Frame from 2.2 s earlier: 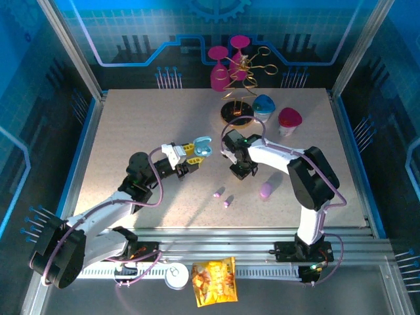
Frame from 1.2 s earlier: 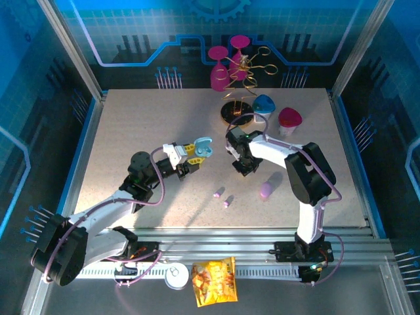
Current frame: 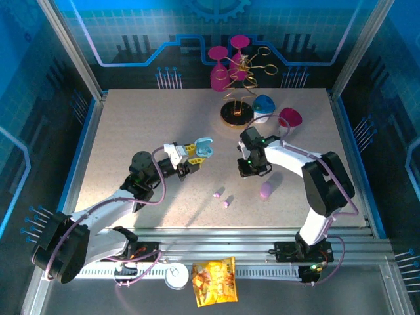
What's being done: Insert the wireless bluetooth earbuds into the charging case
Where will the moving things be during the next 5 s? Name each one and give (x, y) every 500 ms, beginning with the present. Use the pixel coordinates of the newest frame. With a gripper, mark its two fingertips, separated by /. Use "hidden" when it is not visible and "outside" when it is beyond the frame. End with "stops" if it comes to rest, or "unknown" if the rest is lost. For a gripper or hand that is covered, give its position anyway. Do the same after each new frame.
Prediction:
robot's right gripper: (244, 174)/(246, 174) (243, 176)/(249, 174) (241, 171)/(250, 170) (246, 183)/(250, 183) (242, 184)/(244, 183) (241, 183)/(243, 183) (245, 180)/(252, 180) (238, 178)/(244, 176) (241, 181)/(244, 178) stops

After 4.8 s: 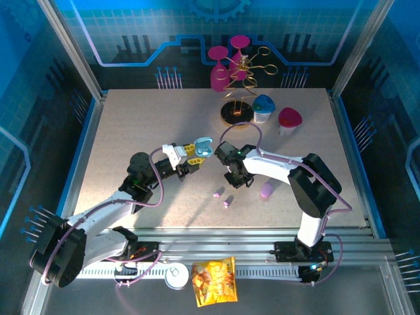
robot's right gripper: (238, 182)/(242, 179) (238, 183)/(242, 180) (239, 179)/(241, 177) (235, 162)/(236, 161) (218, 154)/(218, 153) (210, 151)/(211, 150) (209, 152)/(210, 151) (209, 153)/(211, 151) (209, 149)/(216, 144) (203, 135)/(210, 130) (208, 155)/(217, 148)

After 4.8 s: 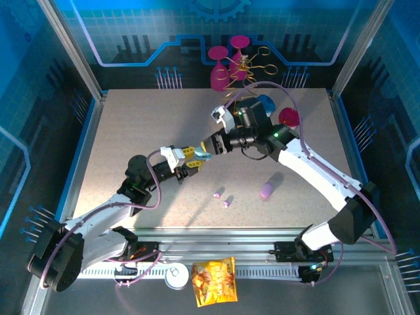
blue charging case: (203, 154) (204, 150) (204, 148) (208, 145) (224, 140) hidden hidden (234, 143) stops
purple charging case: (266, 190) (266, 190) (266, 190) (266, 190) (266, 190) (266, 190) (266, 190) (266, 190) (266, 190) (261, 189) (251, 185)
robot's left gripper: (200, 152)/(203, 159) (200, 149)/(203, 157) (202, 147)/(205, 154) (203, 141)/(209, 154) (202, 140)/(214, 163) (192, 147)/(206, 169) (184, 148)/(200, 170) (185, 149)/(201, 171) (194, 152)/(207, 173) (201, 148)/(213, 170) (202, 147)/(214, 168)
robot's right gripper: (203, 145)/(209, 141) (217, 143)/(227, 143) (207, 147)/(210, 150) (210, 144)/(211, 146) (229, 139)/(232, 141) (230, 142)/(234, 142) (228, 141)/(234, 142) (236, 143)/(254, 145) (264, 166)/(282, 170) (263, 183)/(276, 186) (258, 183)/(266, 184)

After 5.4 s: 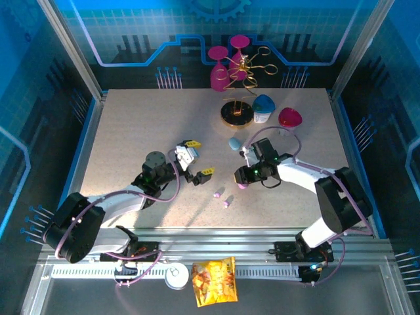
purple charging case: (243, 182) hidden hidden hidden (240, 173) hidden hidden (231, 169) (233, 159) (230, 163) (224, 168)
robot's left gripper: (201, 146)/(214, 167) (200, 147)/(213, 168) (204, 145)/(216, 166) (204, 145)/(216, 166) (204, 145)/(216, 166) (203, 148)/(215, 169) (203, 149)/(215, 169) (203, 149)/(215, 169) (208, 140)/(217, 165) (215, 149)/(217, 174) (222, 160)/(221, 179)
robot's right gripper: (237, 178)/(243, 177) (243, 175)/(256, 175) (236, 181)/(250, 182) (236, 169)/(251, 170) (230, 171)/(244, 170) (231, 180)/(243, 176) (228, 181)/(240, 175) (232, 177)/(238, 174) (232, 162)/(236, 157) (231, 170)/(233, 163) (224, 177)/(225, 169)

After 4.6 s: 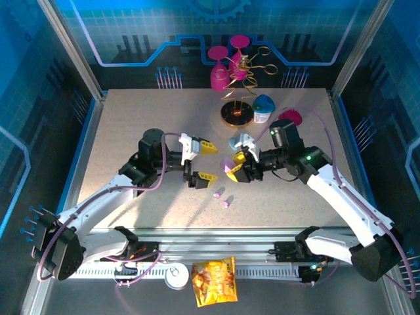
robot's left gripper: (217, 152)/(218, 177) (223, 162)/(221, 179) (223, 168)/(222, 176) (226, 163)/(225, 171) (226, 161)/(225, 168) (225, 161)/(224, 168) (225, 162)/(224, 169) (225, 161)/(224, 168) (226, 158)/(224, 173) (226, 158)/(224, 176) (226, 157)/(224, 178)
robot's right gripper: (229, 173)/(230, 165) (224, 177)/(225, 169) (225, 178)/(226, 170) (229, 174)/(231, 157) (229, 170)/(232, 155) (233, 162)/(238, 148) (235, 156)/(237, 149) (235, 155)/(235, 154) (235, 156)/(236, 155) (236, 156)/(236, 155) (231, 157)/(232, 157)

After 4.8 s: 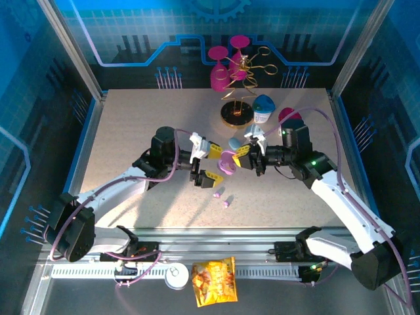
purple charging case: (227, 163) (227, 162) (226, 162) (226, 161) (227, 159) (226, 155) (221, 148) (214, 141) (211, 138) stops
robot's left gripper: (226, 157)/(224, 178) (226, 158)/(224, 176) (226, 157)/(225, 175) (226, 160)/(225, 172) (226, 161)/(225, 169) (226, 160)/(225, 168) (219, 151)/(220, 158) (212, 144)/(214, 151) stops
robot's right gripper: (234, 157)/(234, 156) (231, 157)/(231, 157) (231, 156)/(232, 156) (232, 155)/(232, 154) (232, 156)/(234, 150) (230, 159)/(236, 146) (246, 155)/(257, 138) (241, 165)/(254, 158) (226, 195)/(234, 193) (224, 199)/(230, 198) (222, 203)/(227, 202)

